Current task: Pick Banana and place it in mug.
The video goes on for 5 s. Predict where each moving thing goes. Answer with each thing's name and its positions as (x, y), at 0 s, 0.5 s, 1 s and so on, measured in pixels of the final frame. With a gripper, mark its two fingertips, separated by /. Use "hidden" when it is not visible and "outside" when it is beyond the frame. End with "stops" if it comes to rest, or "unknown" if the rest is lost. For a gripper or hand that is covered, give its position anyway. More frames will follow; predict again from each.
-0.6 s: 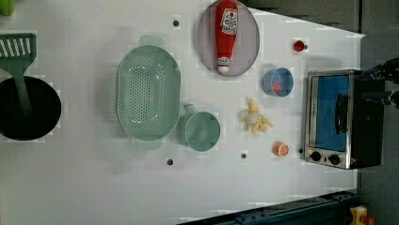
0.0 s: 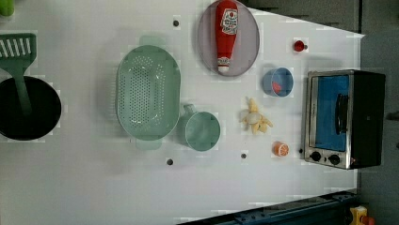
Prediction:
peeled toy banana: (256, 119) (256, 119) (256, 119) (256, 119) (257, 115) (269, 109) (288, 105) (292, 111) (258, 127) (224, 129) (202, 133)
black robot gripper: (393, 94)/(385, 117) (307, 115)/(317, 130) (253, 124)/(272, 133) (246, 121)/(258, 125) (247, 119)/(253, 121) (262, 115)/(267, 117) (281, 112)/(285, 115) (283, 119)/(288, 122) (249, 135)/(254, 138) (216, 135)/(221, 137) (206, 135)/(223, 146)

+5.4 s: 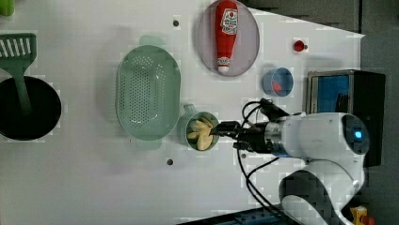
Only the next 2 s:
black robot gripper: (209, 132)/(233, 145) (276, 102)/(295, 124) (365, 97)/(375, 126) (388, 111)/(397, 135) (377, 109)/(397, 131)

